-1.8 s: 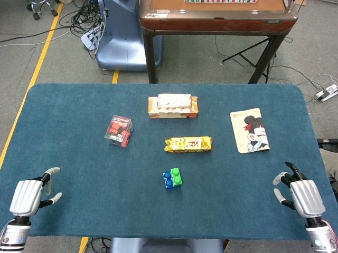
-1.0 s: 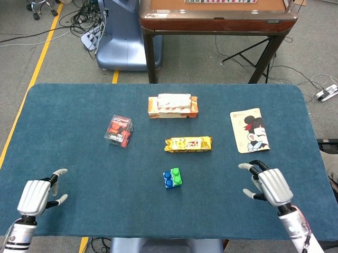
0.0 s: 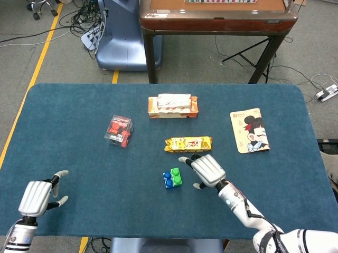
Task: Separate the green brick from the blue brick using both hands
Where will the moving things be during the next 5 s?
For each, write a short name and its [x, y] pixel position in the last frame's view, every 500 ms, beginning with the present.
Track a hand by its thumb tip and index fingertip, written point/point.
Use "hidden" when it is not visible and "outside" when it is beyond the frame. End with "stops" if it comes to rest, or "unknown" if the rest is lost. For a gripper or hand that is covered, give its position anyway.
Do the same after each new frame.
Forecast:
green brick: [176, 177] [176, 177] [176, 177] [176, 175] [176, 174] [177, 175] [176, 175] [175, 169] [171, 163] [166, 158] [159, 155]
blue brick: [172, 180] [172, 180] [172, 180] [172, 179] [172, 178] [173, 178] [172, 178] [169, 172] [164, 165] [158, 160] [151, 157]
left hand: [68, 197]/[68, 172] [69, 198]/[69, 173] [69, 198]/[69, 173] [70, 199]/[70, 174] [71, 200]/[71, 175] [71, 200]/[72, 175] [72, 199]/[73, 175] [81, 191]/[82, 166] [101, 178]/[102, 150] [118, 172]/[117, 139] [128, 172]/[125, 134]
right hand: [194, 185]/[179, 159] [183, 187]/[168, 161] [178, 186]/[163, 161] [179, 184]/[164, 159] [180, 183]/[168, 162] [182, 183]/[172, 165] [181, 183]/[173, 165] [179, 179]/[171, 159] [175, 173]/[167, 152] [169, 169]/[162, 147] [163, 166]/[157, 144]

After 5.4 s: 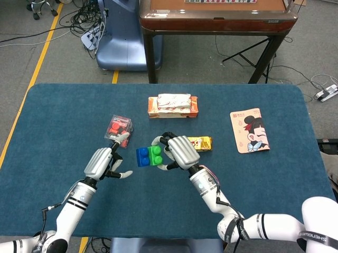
green brick: [155, 155] [150, 156] [144, 158] [140, 160] [142, 160] [142, 160] [142, 160] [142, 159] [147, 160] [161, 163] [172, 163]
blue brick: [146, 157] [141, 158] [137, 160] [136, 161] [136, 161] [136, 161] [135, 162] [135, 164] [134, 166] [132, 171] [126, 174]
left hand: [132, 172]/[129, 133] [138, 174]/[135, 135] [139, 174]/[136, 136] [138, 174]/[137, 141] [137, 173]/[136, 142] [137, 172]/[137, 147] [137, 172]/[136, 151] [136, 174]/[135, 153] [135, 177]/[134, 156] [131, 182]/[132, 159] [122, 184]/[123, 154]
right hand: [158, 166]/[152, 144] [153, 167]/[147, 145] [147, 169]/[141, 147] [144, 170]/[139, 148] [145, 170]/[139, 148] [145, 171]/[139, 149] [144, 171]/[139, 149] [145, 170]/[140, 148] [150, 171]/[145, 149] [165, 174]/[159, 153] [185, 176]/[176, 151]

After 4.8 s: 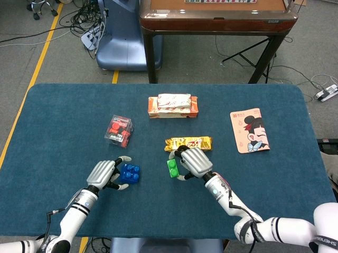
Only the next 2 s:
green brick: [173, 168] [171, 155] [174, 156] stops
blue brick: [130, 173] [121, 176] stops
left hand: [128, 185]/[131, 159] [112, 182]/[112, 146] [72, 173]/[66, 138] [43, 176]/[35, 143] [39, 183]/[30, 151]
right hand: [177, 177]/[170, 158] [196, 174]/[185, 139] [239, 176]/[232, 141] [272, 186]/[271, 151] [285, 193]/[288, 158]

